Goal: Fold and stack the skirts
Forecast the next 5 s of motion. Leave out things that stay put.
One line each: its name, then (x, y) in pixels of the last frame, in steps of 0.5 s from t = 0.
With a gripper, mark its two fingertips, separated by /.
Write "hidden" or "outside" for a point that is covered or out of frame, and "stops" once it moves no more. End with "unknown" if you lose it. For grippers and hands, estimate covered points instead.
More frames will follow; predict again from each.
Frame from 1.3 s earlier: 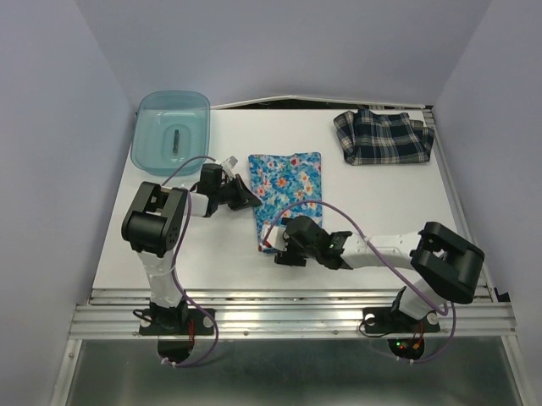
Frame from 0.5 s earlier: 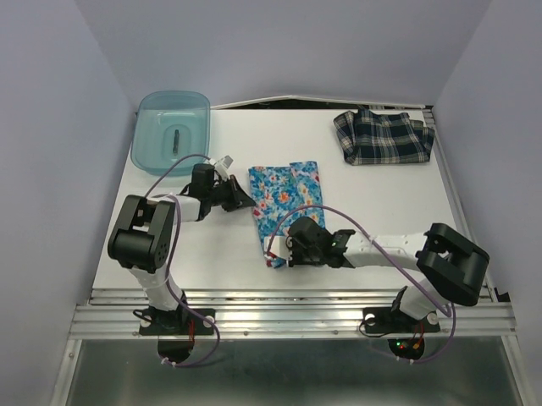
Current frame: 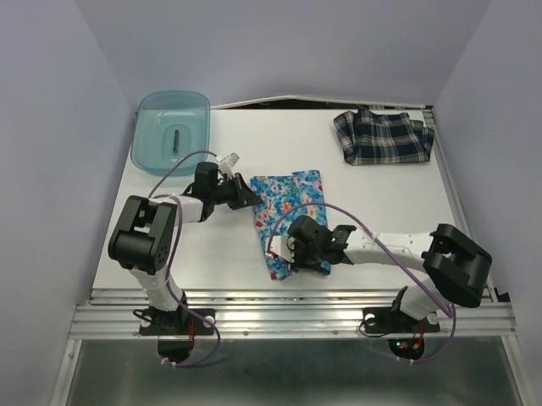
blue floral skirt: (291, 224) (292, 218) (292, 211) (292, 205) (294, 202) (293, 197) (294, 194) (288, 194) (286, 194) (286, 194) (282, 208)
robot's left gripper: (262, 201)/(262, 201) (259, 207)/(259, 207) (260, 206)/(260, 206) (261, 204)/(261, 204) (262, 203)/(262, 203) (263, 203)/(263, 203) (263, 202)/(263, 202) (256, 203)/(256, 203) (247, 192)/(255, 192) (249, 181)/(258, 185) (255, 182)/(261, 190)
robot's right gripper: (299, 266)/(299, 266) (290, 260)/(290, 260) (295, 228)/(295, 228) (293, 199)/(293, 199) (305, 196)/(305, 196) (301, 186)/(301, 186) (291, 186)/(294, 172) (291, 147)/(302, 130) (300, 145)/(306, 140) (287, 163)/(291, 160) (295, 195)/(296, 194)

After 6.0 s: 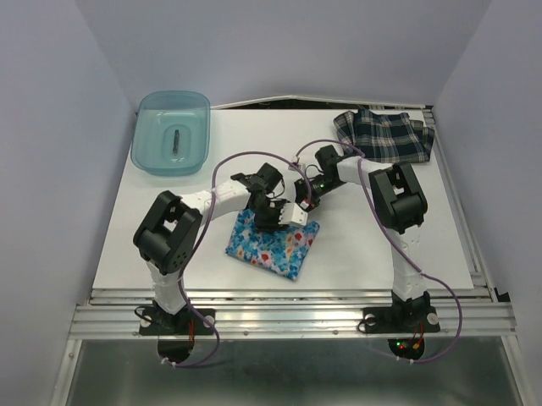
blue floral skirt: (272, 243) (272, 241) (273, 236) (274, 232) (277, 228) (287, 223) (297, 217) (296, 214) (297, 214) (295, 212) (294, 210)
robot's left gripper: (276, 223)/(274, 233) (276, 227)/(276, 227) (284, 211)/(284, 211) (285, 212)/(285, 212) (287, 207)/(287, 207) (291, 203)/(291, 203) (289, 195)/(289, 195) (278, 204)/(282, 205) (277, 227)/(277, 227) (269, 206)/(271, 206) (303, 210)/(307, 225)
robot's right gripper: (293, 218)/(293, 218) (293, 219)/(294, 219) (293, 220)/(294, 220) (295, 218)/(296, 217) (333, 180)/(339, 179) (317, 184)/(323, 186) (300, 226)/(304, 230) (297, 222)/(300, 226) (298, 222)/(300, 225) (301, 198)/(307, 200) (333, 177)/(355, 182)

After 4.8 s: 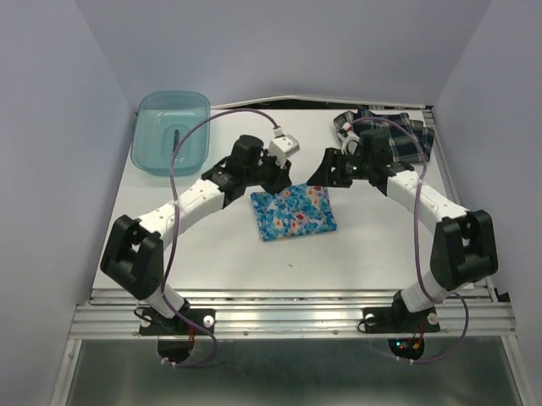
blue floral skirt: (294, 211) (294, 209) (295, 208) (294, 204) (295, 200) (297, 200) (301, 193) (310, 179) (334, 150) (352, 129) (372, 113)
robot's left gripper: (287, 180)/(291, 184) (302, 224)/(303, 239) (303, 228)/(303, 242) (303, 229)/(303, 229) (302, 223)/(302, 223) (305, 218)/(305, 218) (306, 217)/(306, 219) (279, 180)/(289, 196) (271, 192)/(282, 206) (272, 194)/(283, 208) (273, 197)/(284, 211)
robot's right gripper: (308, 182)/(321, 183) (342, 191)/(362, 200) (332, 205)/(349, 219) (329, 208)/(344, 222) (315, 209)/(325, 223) (312, 201)/(320, 216) (313, 204)/(315, 206) (322, 181)/(323, 182) (349, 147)/(349, 147) (364, 126)/(364, 126) (385, 109)/(386, 109)

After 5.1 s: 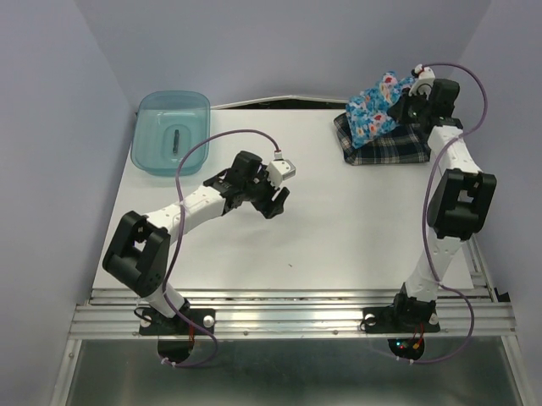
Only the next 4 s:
blue floral skirt: (376, 110) (383, 124) (386, 128) stops
robot's left gripper: (273, 197)/(284, 211) (272, 201)/(283, 215) (272, 202)/(284, 218) (254, 184)/(271, 201) (247, 170)/(267, 186) (247, 174)/(265, 189) (247, 175)/(265, 189) (239, 160)/(260, 174) (220, 169)/(242, 183)
robot's right gripper: (389, 110)/(389, 110) (398, 138)/(398, 138) (397, 133)/(410, 136) (414, 114)/(437, 118) (397, 102)/(416, 104) (376, 129)/(397, 133) (376, 124)/(397, 127) (380, 98)/(403, 98) (361, 191)/(382, 186)

